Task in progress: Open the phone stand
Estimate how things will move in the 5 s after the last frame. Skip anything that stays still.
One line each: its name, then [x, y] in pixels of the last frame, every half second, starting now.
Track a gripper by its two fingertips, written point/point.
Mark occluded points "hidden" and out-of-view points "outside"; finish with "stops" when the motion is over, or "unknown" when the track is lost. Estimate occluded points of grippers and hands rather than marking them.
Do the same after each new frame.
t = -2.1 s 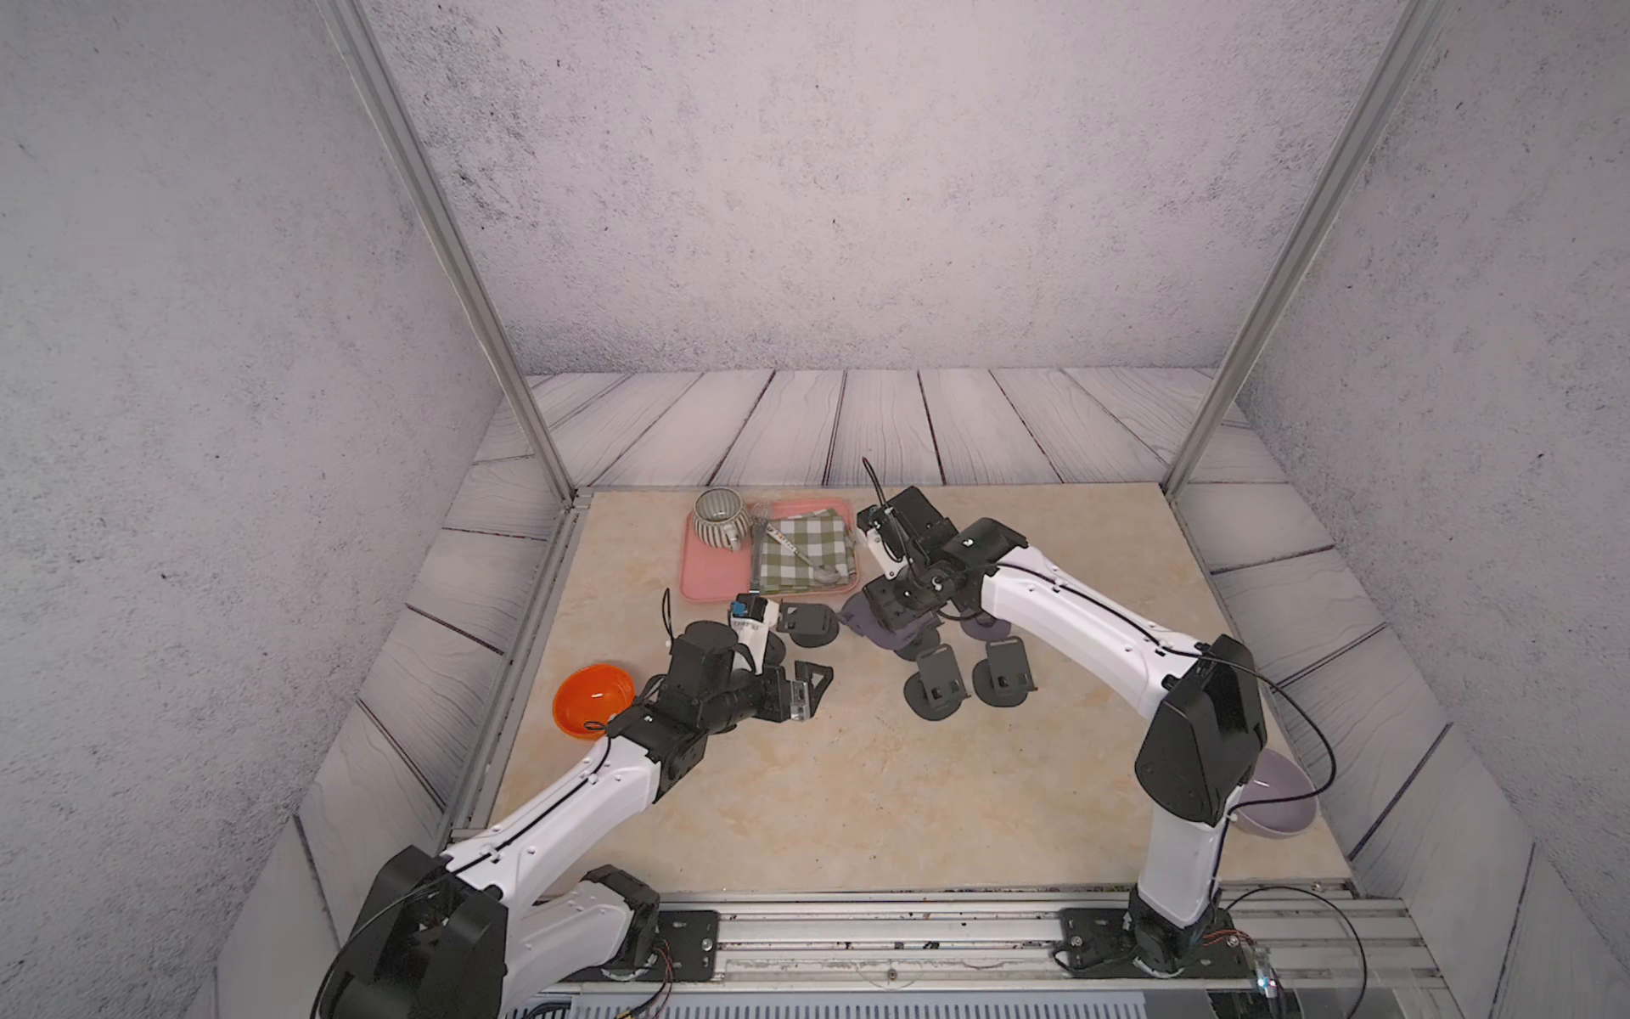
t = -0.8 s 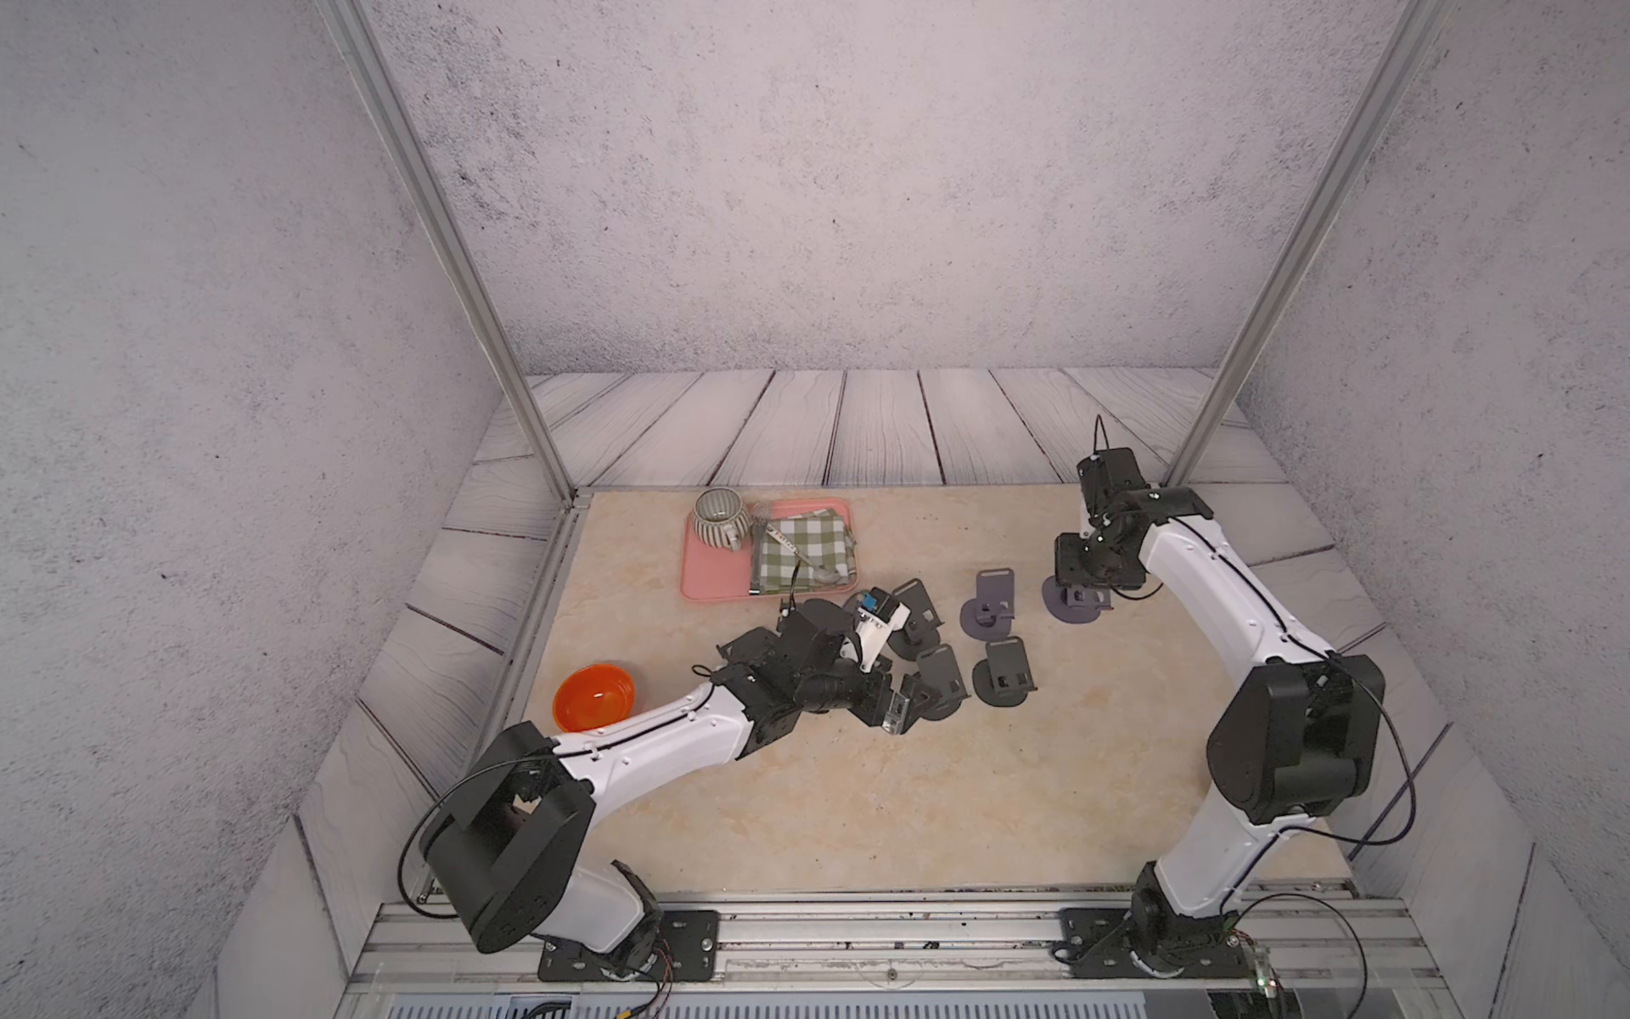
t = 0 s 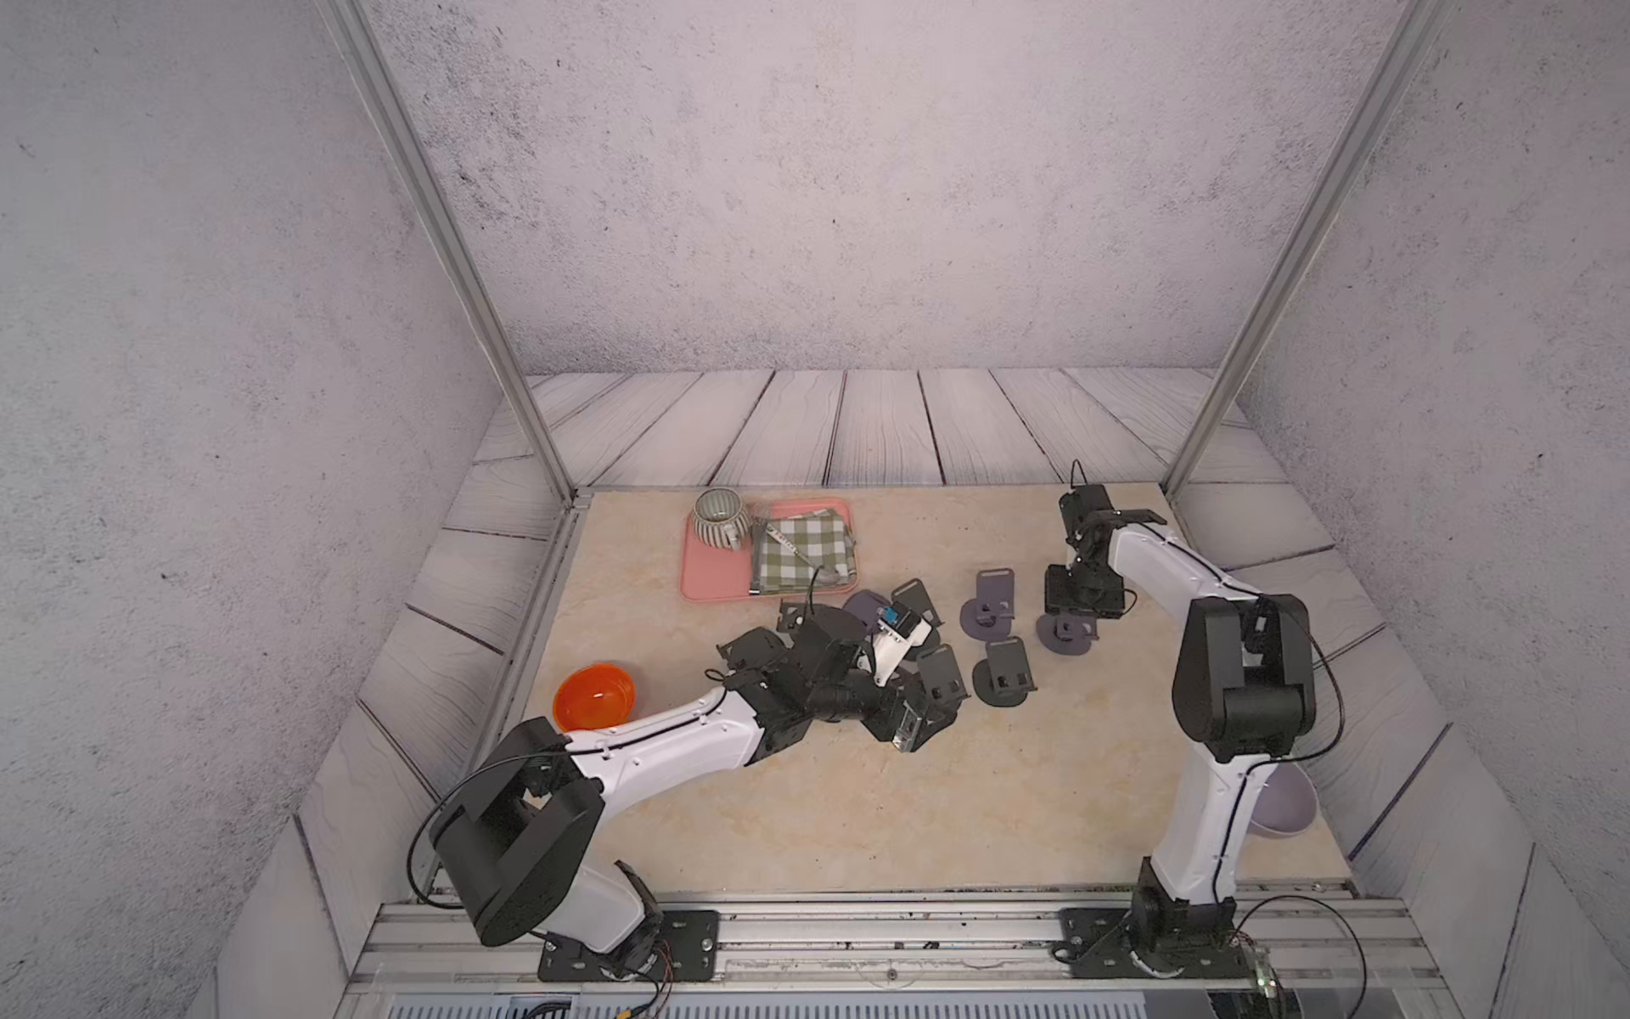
robot's left gripper: [912, 680]/[956, 718] [914, 682]/[956, 720] [900, 675]/[946, 714] [844, 652]/[900, 684] [769, 637]/[831, 656] [718, 641]/[780, 643] [706, 632]/[740, 627] [718, 613]/[718, 613] [725, 624]/[725, 624] [728, 636]/[729, 636] [734, 649]/[734, 649]
robot's right gripper: [1054, 611]/[1092, 614] [1049, 618]/[1094, 622] [1049, 595]/[1113, 602] [1016, 584]/[1081, 586] [937, 593]/[999, 586] [889, 615]/[941, 605] [846, 653]/[866, 647] [822, 646]/[825, 646] stops

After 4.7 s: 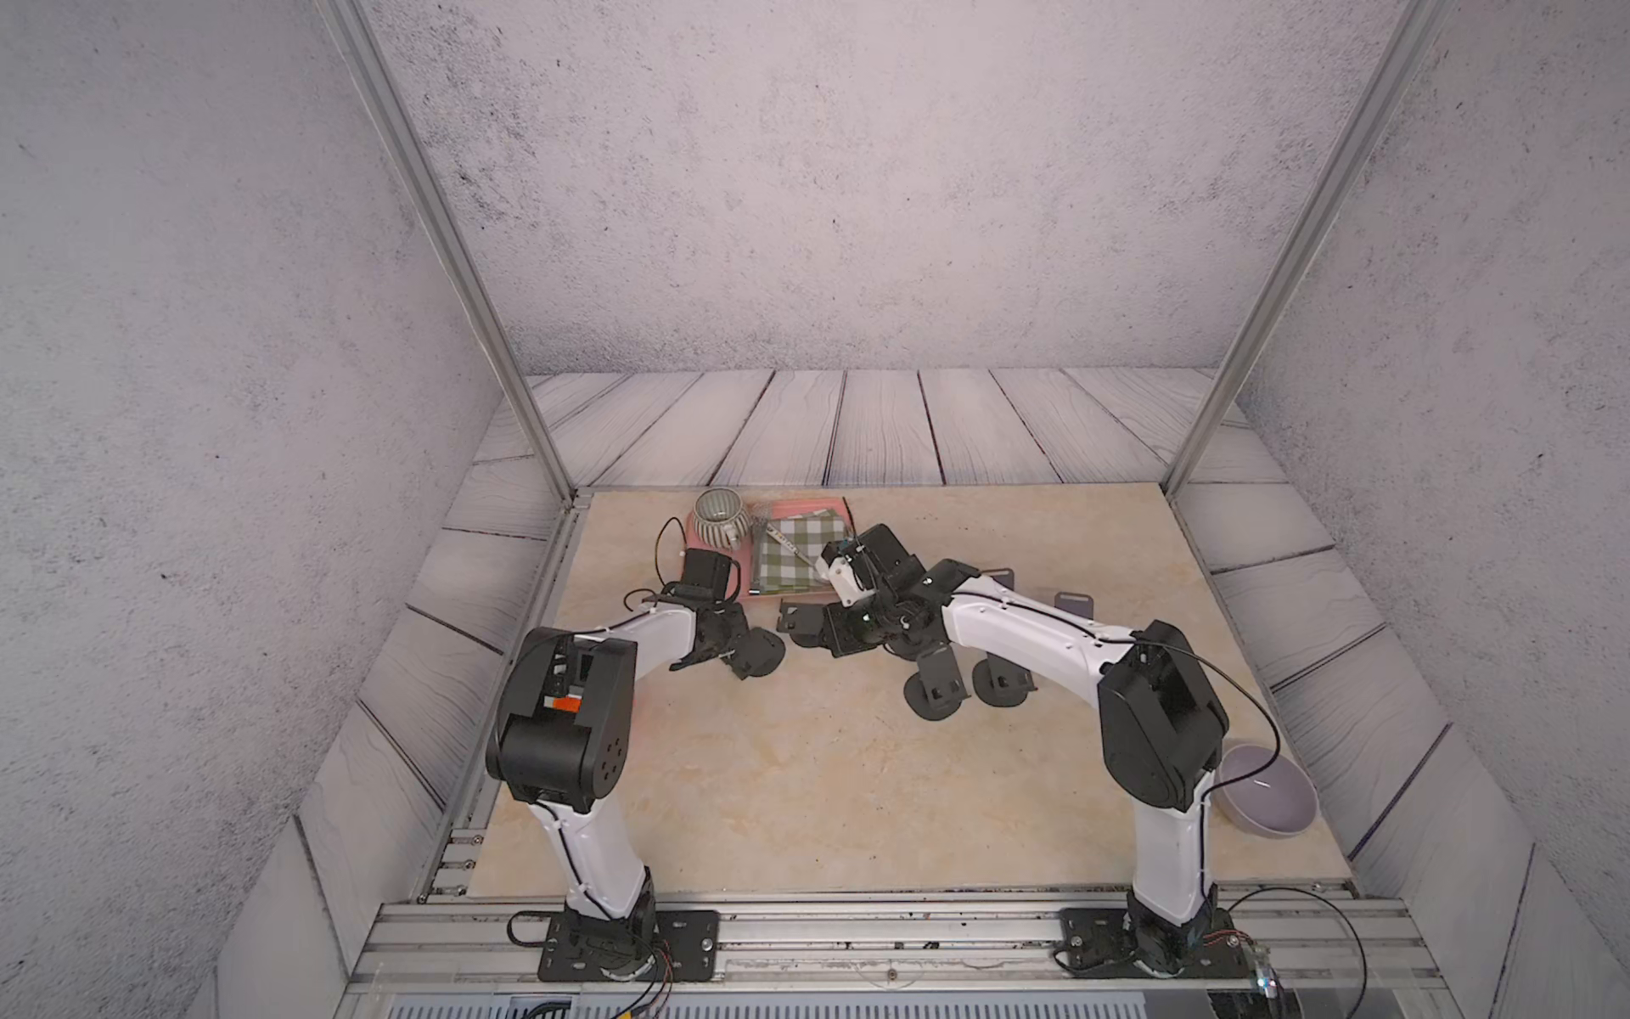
dark grey phone stand: [754, 652] [762, 652] [767, 654] [772, 655] [777, 655] [777, 657] [774, 660] [774, 662] [799, 656] [816, 652] [817, 650]
robot's left gripper: [728, 640]/[728, 640] [743, 655]/[743, 655] [736, 657]/[778, 653] [738, 660]/[798, 653] [747, 668]/[795, 661] [751, 666]/[788, 661] [746, 672]/[784, 669] [747, 669]/[786, 669] [777, 675]/[814, 678] [802, 662]/[835, 667] [810, 658]/[841, 663]
robot's right gripper: [816, 643]/[821, 642] [809, 647]/[840, 639] [806, 639]/[860, 623] [826, 640]/[883, 622] [833, 641]/[890, 623] [836, 641]/[893, 623] [839, 643]/[896, 625] [835, 638]/[893, 622] [837, 633]/[892, 622] [838, 644]/[873, 640] [835, 645]/[861, 642]

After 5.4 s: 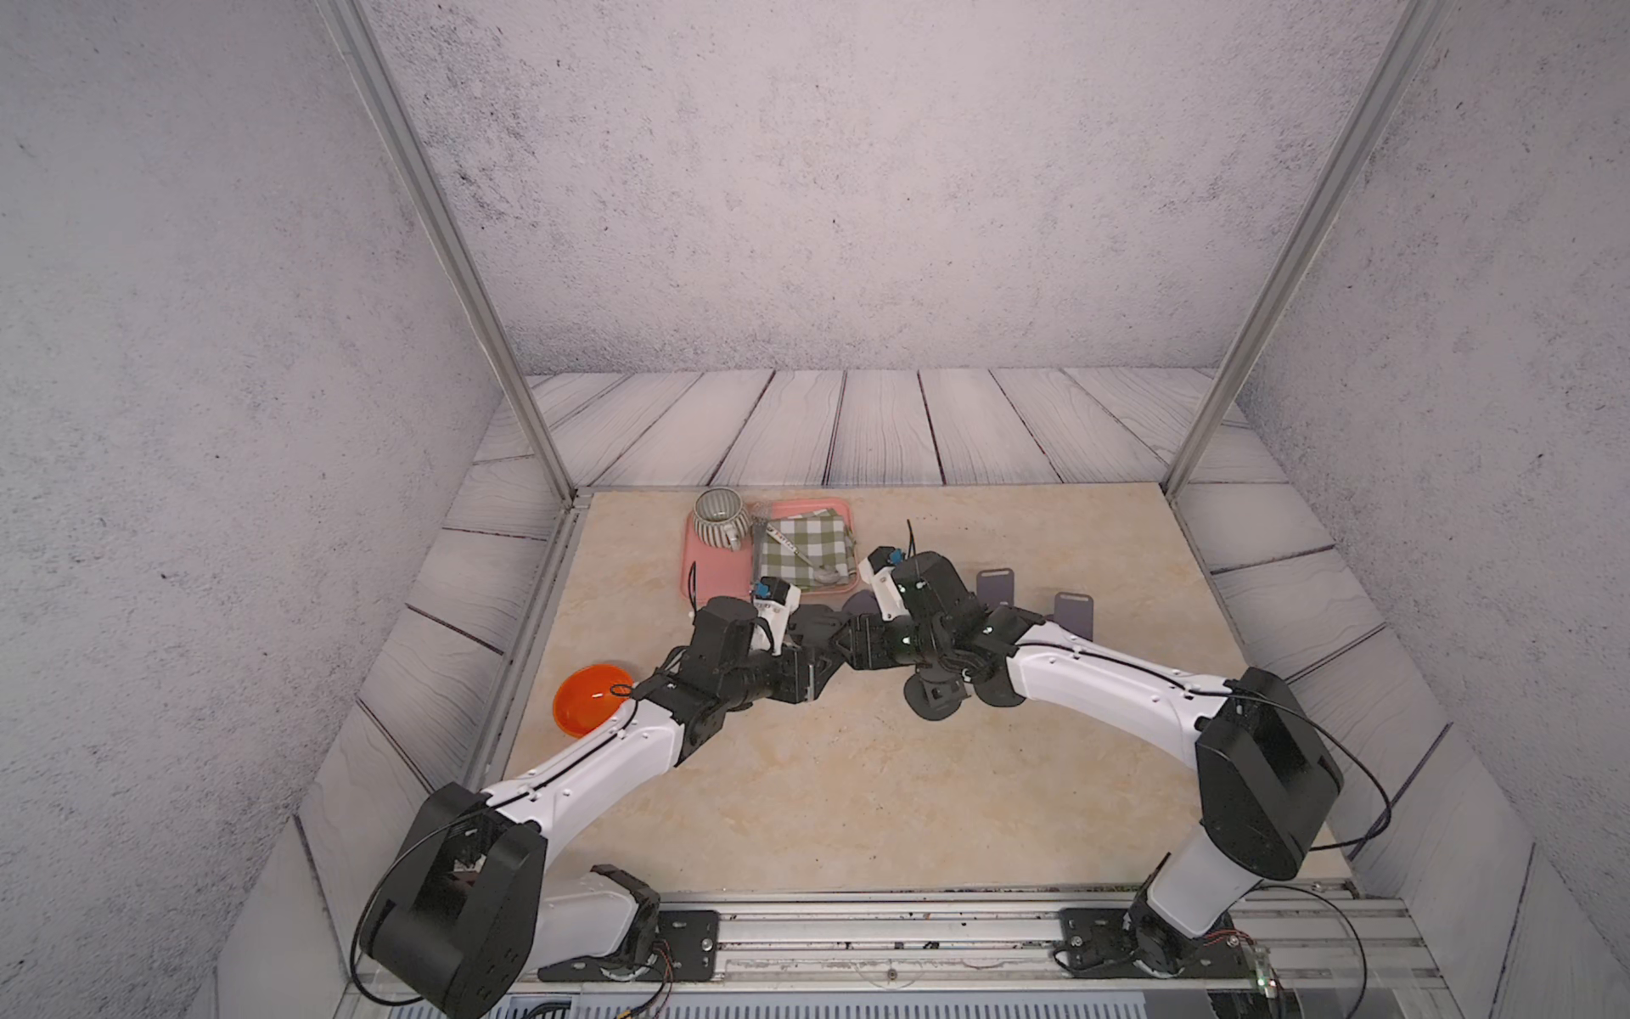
dark grey phone stand: [815, 650] [816, 650] [817, 650] [819, 649] [826, 645] [830, 640] [834, 637] [839, 639] [845, 639] stops
robot's left gripper: [807, 655]/[838, 660] [809, 651]/[840, 657] [810, 658]/[840, 663] [812, 656]/[841, 661] [824, 649]/[852, 657] [829, 643]/[857, 651] [831, 638]/[859, 647] [825, 642]/[866, 655] [837, 635]/[875, 646] stops
robot's right gripper: [831, 642]/[859, 640] [845, 645]/[875, 642] [837, 648]/[850, 646] [843, 642]/[845, 641] [865, 632]/[867, 631] [874, 625]/[876, 624] [877, 620]/[879, 619] [878, 635]/[879, 634] stops

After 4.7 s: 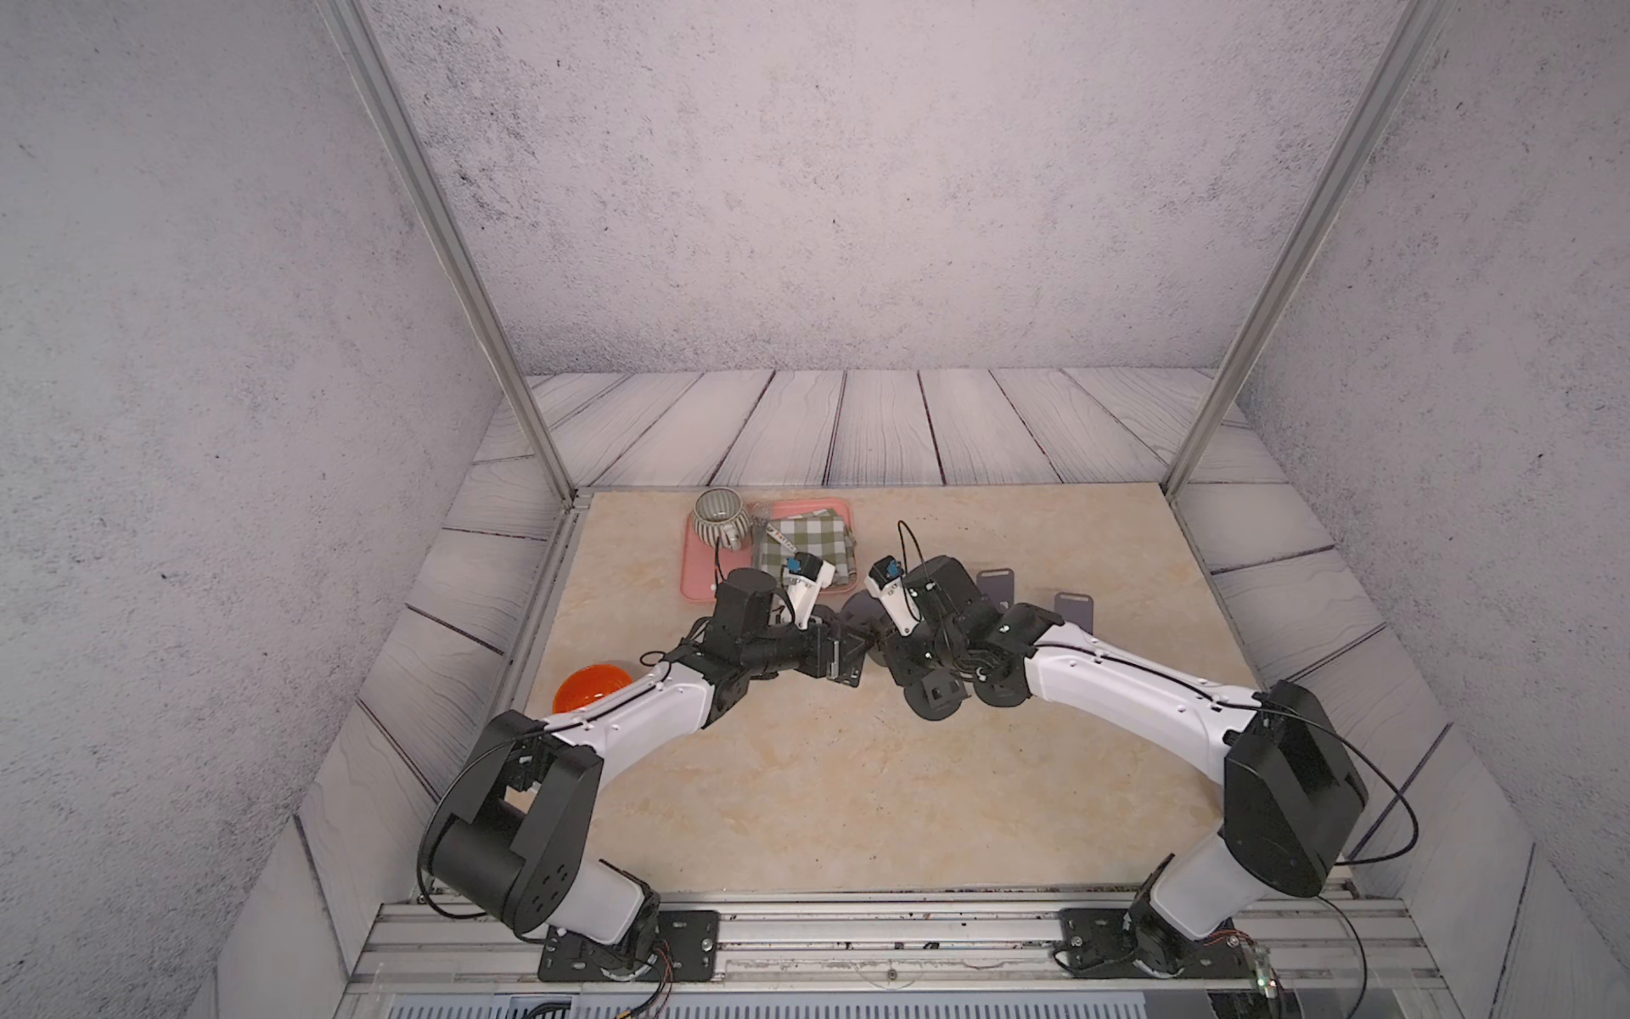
dark grey phone stand: [851, 639] [853, 636] [848, 633] [836, 632] [825, 637] [814, 647] [814, 644] [791, 641] [746, 650] [733, 662] [728, 676]
robot's left gripper: [847, 632]/[874, 640] [852, 634]/[879, 642] [845, 632]/[871, 640] [812, 624]/[842, 633] [788, 628]/[821, 639] [768, 640]/[802, 653] [774, 634]/[808, 647] [744, 625]/[783, 629] [710, 627]/[752, 627] [704, 636]/[745, 638] [703, 661]/[742, 663]
robot's right gripper: [881, 647]/[882, 646] [881, 642]/[883, 641] [880, 638]/[882, 637] [862, 633]/[863, 632] [848, 637]/[850, 637] [838, 649]/[839, 648] [841, 646]/[847, 643] [875, 620]/[923, 607] [888, 630]/[939, 616] stops

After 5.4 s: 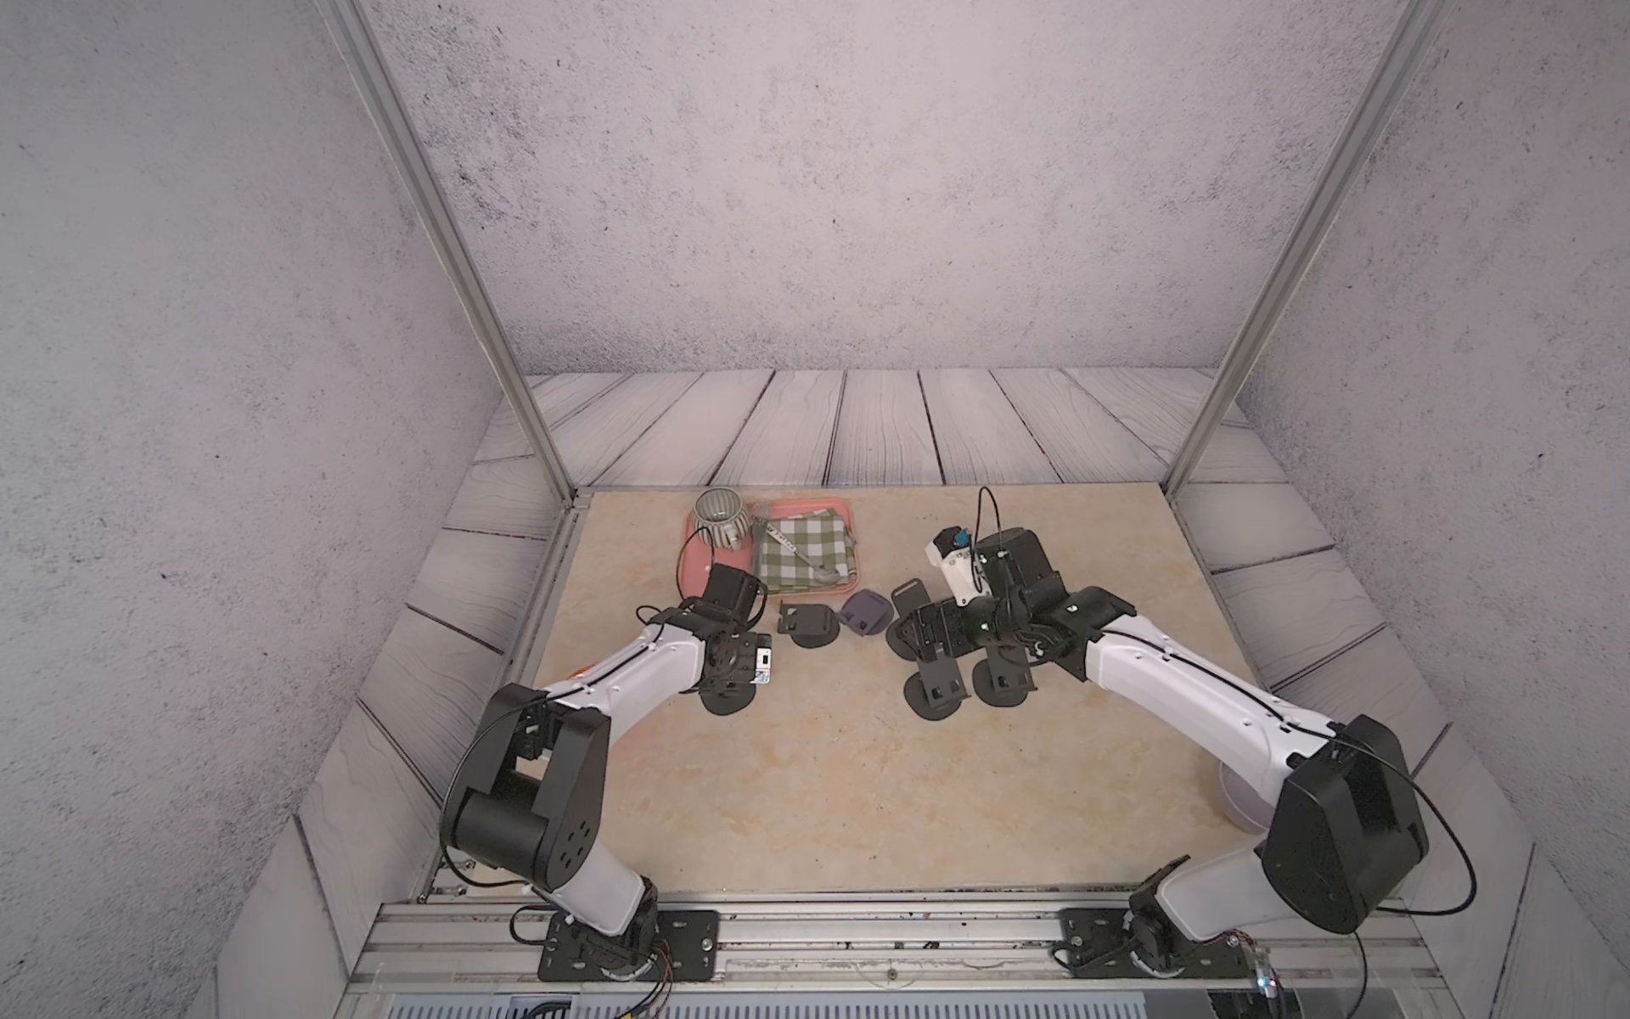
robot's left gripper: [694, 661]/[755, 663] [695, 627]/[760, 628] [739, 605]/[786, 608] [788, 607]/[788, 607] [793, 614]/[793, 614] [792, 631]/[793, 631] [799, 638]/[800, 638] [770, 627]/[820, 640] [781, 633]/[826, 647] stops

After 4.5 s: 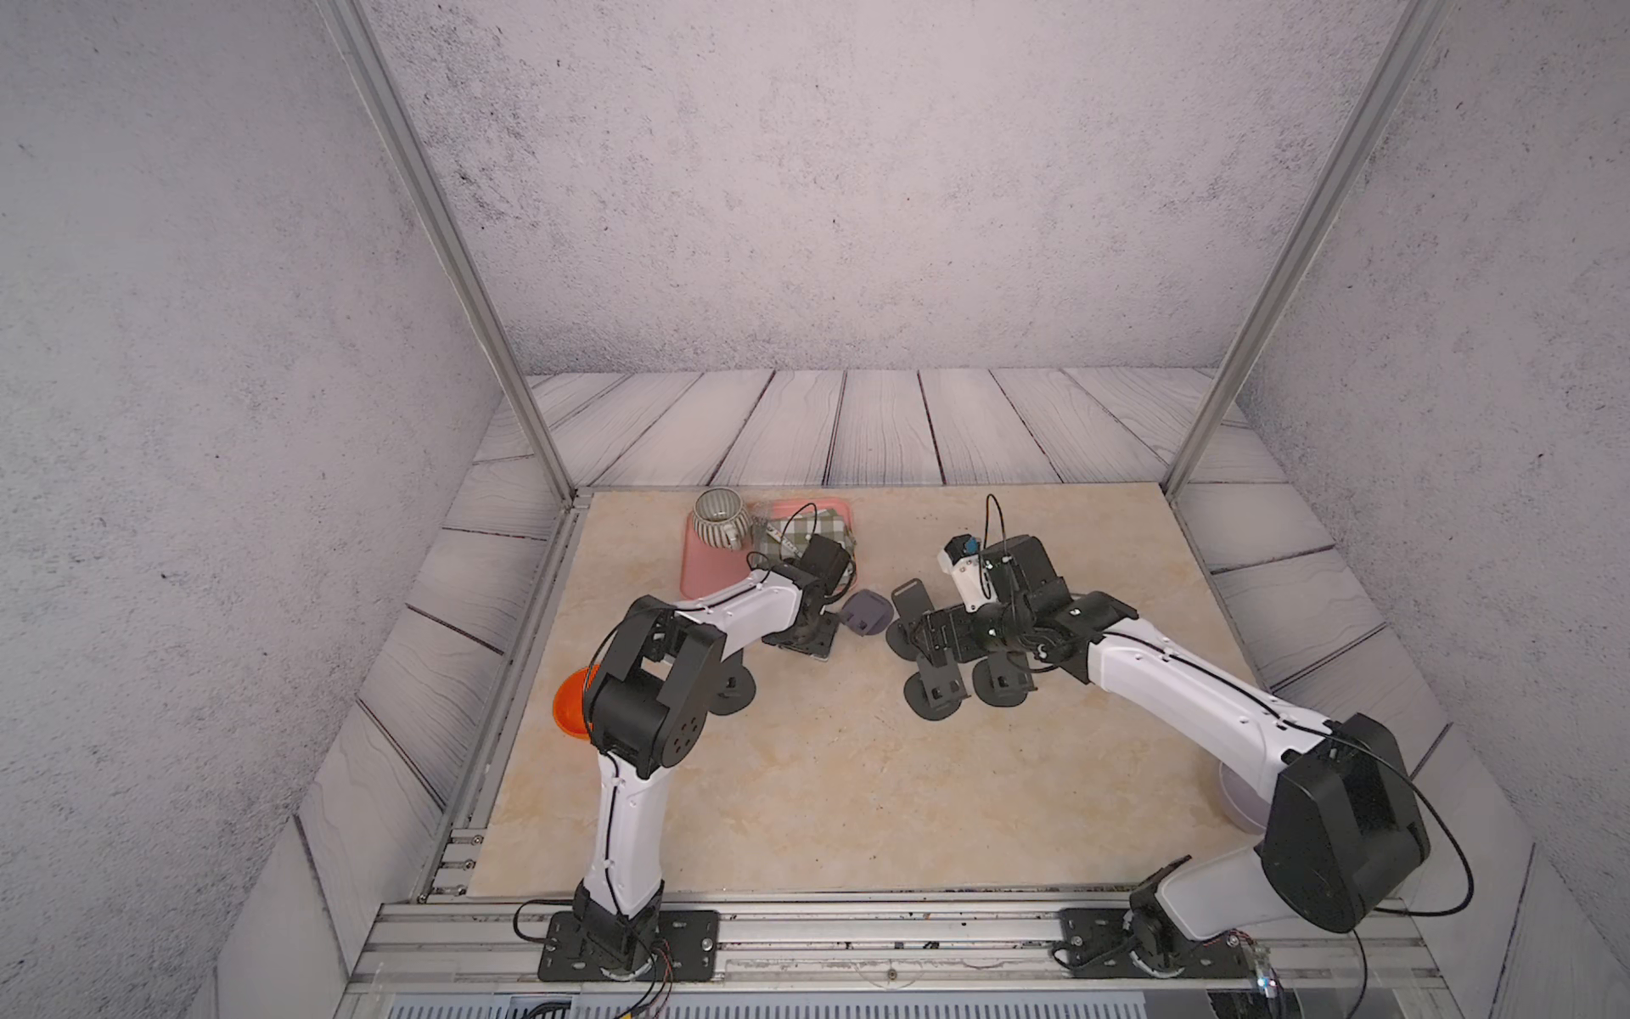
dark grey phone stand: [805, 629] [802, 632] [809, 622] [820, 614] [840, 622] [851, 627] [854, 628] [858, 628] stops
robot's left gripper: [788, 638]/[821, 648] [780, 638]/[814, 647] [781, 628]/[817, 636] [798, 627]/[833, 635] [817, 632]/[849, 639] [829, 640]/[859, 646] [829, 644]/[859, 650] [837, 639]/[867, 647] [842, 640]/[871, 649] [846, 626]/[887, 637] [861, 617]/[888, 624]
robot's right gripper: [911, 637]/[964, 622] [909, 638]/[961, 623] [894, 628]/[944, 620] [881, 615]/[912, 614] [863, 628]/[888, 627] [856, 628]/[872, 628] [856, 627]/[859, 627] [877, 622]/[881, 621] [880, 625]/[884, 623] [883, 636]/[886, 634] [885, 639]/[888, 637]

